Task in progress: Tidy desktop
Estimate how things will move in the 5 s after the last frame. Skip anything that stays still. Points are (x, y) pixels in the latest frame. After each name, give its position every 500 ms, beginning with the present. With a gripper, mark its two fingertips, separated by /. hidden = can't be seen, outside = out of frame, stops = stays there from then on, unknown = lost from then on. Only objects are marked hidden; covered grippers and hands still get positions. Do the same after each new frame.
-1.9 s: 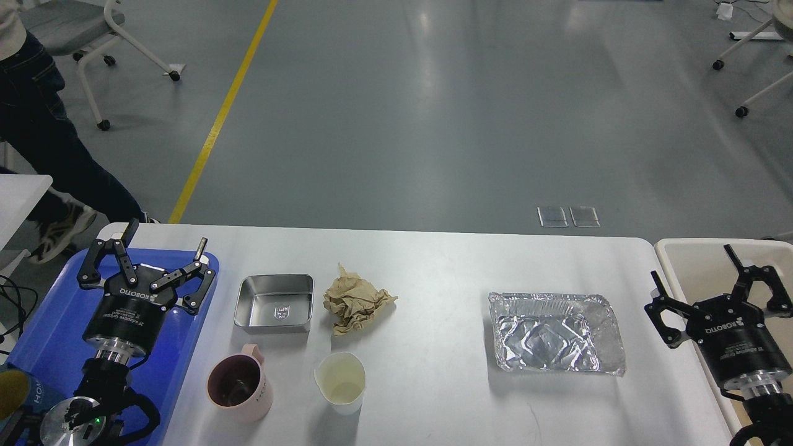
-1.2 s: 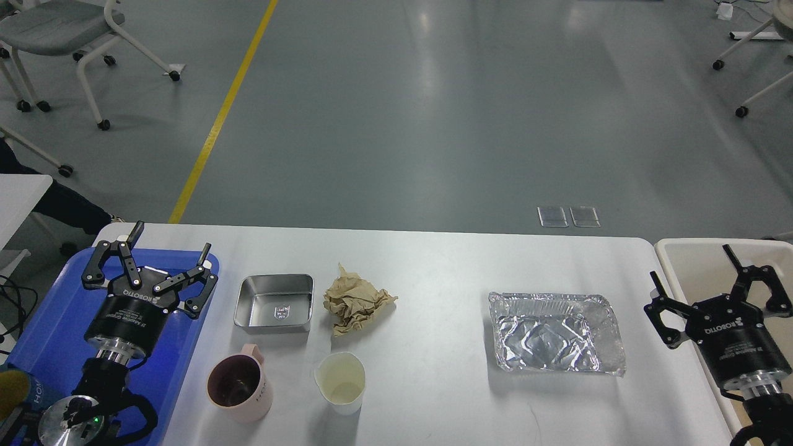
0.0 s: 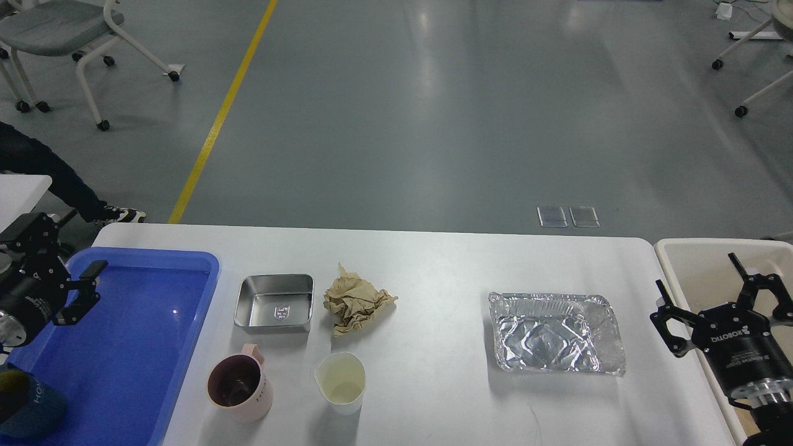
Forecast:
pink HOME mug: (240, 384) (240, 384) (240, 384) (240, 384) (240, 384) (246, 387) (256, 398) (230, 408) (163, 361) (91, 349) (79, 374)
robot's left gripper: (75, 212)/(103, 259) (60, 201)/(44, 247) (91, 247)/(47, 274) (159, 301)/(115, 318) (229, 352)/(186, 359) (248, 384)/(215, 384) (235, 394)/(235, 394) (219, 403)/(219, 403) (135, 348)/(135, 348) (60, 322)/(60, 322) (53, 364)/(53, 364)
robot's right gripper: (727, 249)/(661, 273) (722, 249)/(657, 274) (719, 258)/(656, 285) (718, 255)/(655, 281) (719, 258)/(657, 284) (719, 258)/(657, 284) (720, 256)/(657, 283) (719, 258)/(656, 284) (717, 256)/(655, 283) (709, 256)/(647, 283) (709, 257)/(648, 284)

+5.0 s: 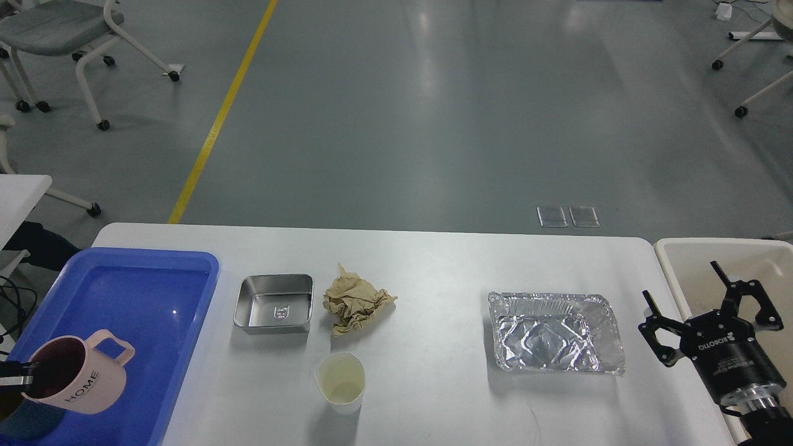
pink HOME mug: (78, 373) (92, 395) (100, 403) stops
robot's left gripper: (52, 364)/(52, 364) (66, 386)/(66, 386) (76, 396)/(76, 396) (101, 396)/(53, 400) (95, 340)/(48, 341) (130, 244)/(86, 244) (155, 268)/(114, 268) (170, 293)/(131, 295) (183, 280)/(146, 289) (207, 283)/(173, 295) (241, 288)/(206, 299)

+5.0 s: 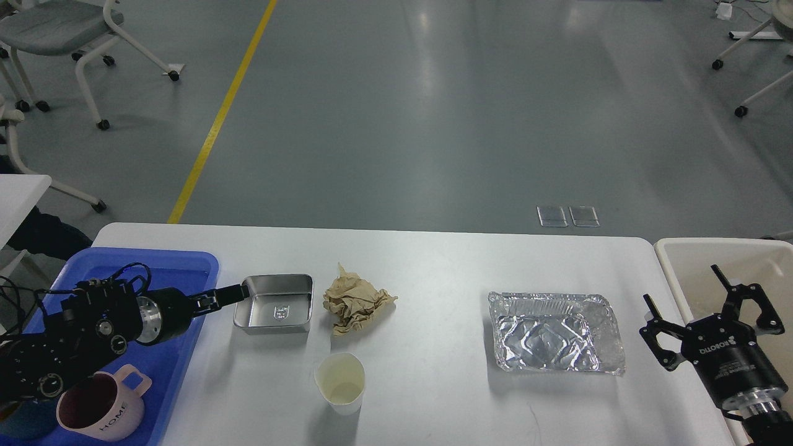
small steel tray: (275, 304) (275, 304) (275, 304) (285, 305) (233, 265) (159, 252) (100, 262) (89, 280) (104, 298) (119, 316) (121, 318)
robot's left gripper: (239, 288)/(204, 299) (253, 306)/(224, 310) (251, 312)/(248, 313) (254, 313)/(254, 313) (216, 273)/(216, 273) (126, 262)/(126, 262) (51, 272)/(50, 272) (67, 302)/(66, 302) (98, 319)/(97, 319) (97, 316)/(56, 326) (80, 255)/(38, 275)

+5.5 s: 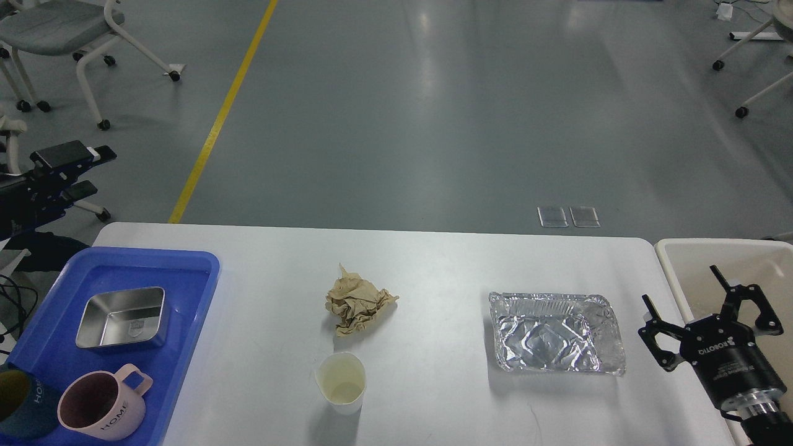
robot's left gripper: (116, 148)/(99, 181) (201, 185)/(198, 222) (180, 191)/(211, 228) (156, 225)/(202, 252) (172, 239)/(216, 265) (203, 236)/(243, 265) (203, 233)/(243, 262) (206, 234)/(246, 263) (207, 235)/(247, 264) (220, 240)/(258, 270) (221, 241)/(259, 271)
robot's right gripper: (709, 261)/(648, 288) (711, 259)/(649, 286) (721, 251)/(661, 283) (725, 240)/(708, 290) (757, 229)/(789, 268) (776, 236)/outside (721, 298)/(779, 281) (728, 340)/(781, 308) (714, 354)/(767, 334) (727, 324)/(779, 332) (667, 343)/(706, 364)

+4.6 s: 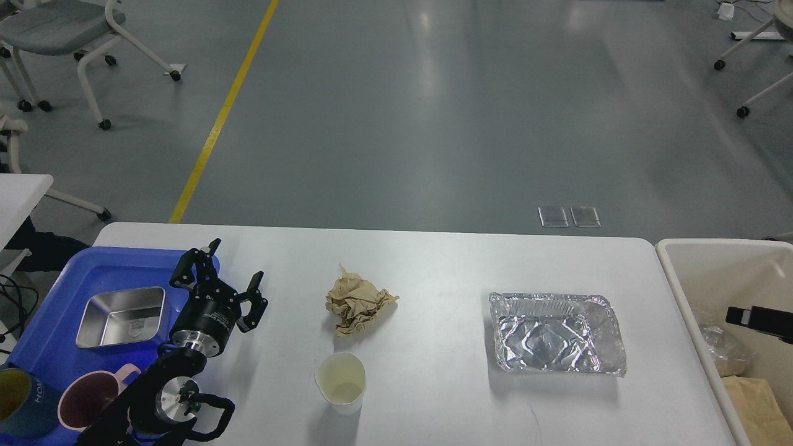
aluminium foil tray: (556, 333) (556, 333) (556, 333) (556, 333) (556, 333) (554, 334) (545, 331) (557, 293) (530, 289) (468, 278) (435, 266)
robot's left gripper: (221, 241)/(259, 271) (221, 242)/(259, 272) (216, 244)/(253, 274) (215, 247)/(252, 277) (215, 249)/(253, 279) (215, 249)/(253, 279) (215, 250)/(253, 279) (216, 250)/(253, 279) (219, 249)/(256, 279) (214, 244)/(253, 274) (190, 236)/(236, 262)
robot's right gripper: (723, 308)/(770, 324) (638, 338)/(677, 354) (610, 319)/(650, 331) (589, 325)/(630, 328) (589, 335)/(629, 332) (594, 336)/(598, 336) (583, 336)/(583, 336) (606, 294)/(606, 294) (619, 285)/(619, 285) (514, 268)/(514, 268) (480, 260)/(480, 260)

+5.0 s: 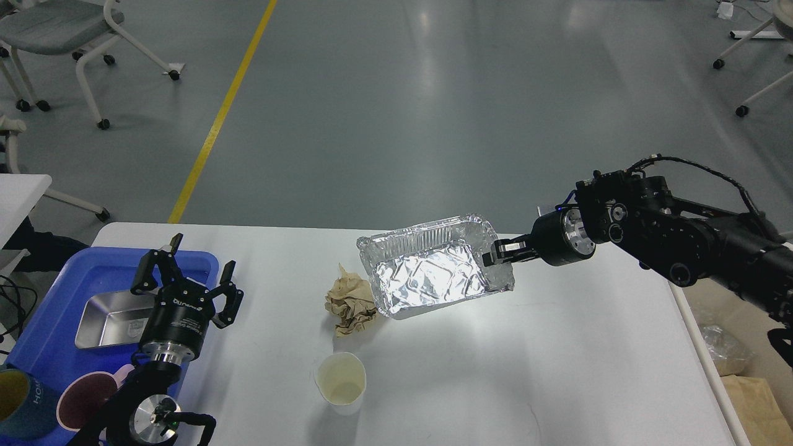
aluminium foil tray: (435, 266) (439, 270) (439, 268) (441, 271) (442, 273) (442, 274) (440, 274) (441, 281) stops
white paper cup: (342, 383) (342, 383) (342, 383) (342, 383) (342, 383) (342, 383) (342, 383) (342, 383) (342, 383) (344, 388) (355, 412)
robot's left gripper: (191, 236)/(237, 262) (108, 227)/(170, 241) (131, 224)/(185, 245) (158, 199)/(200, 235) (117, 218)/(125, 265) (58, 215)/(29, 252) (179, 291)/(145, 303) (292, 342)/(260, 346) (316, 367)/(283, 365) (332, 373)/(318, 371) (334, 394)/(334, 394)
robot's right gripper: (480, 260)/(480, 260) (483, 263)/(483, 263) (483, 261)/(483, 261) (485, 266)/(485, 266) (486, 268)/(486, 268) (486, 268)/(486, 268) (484, 269)/(484, 269) (484, 277)/(484, 277) stops

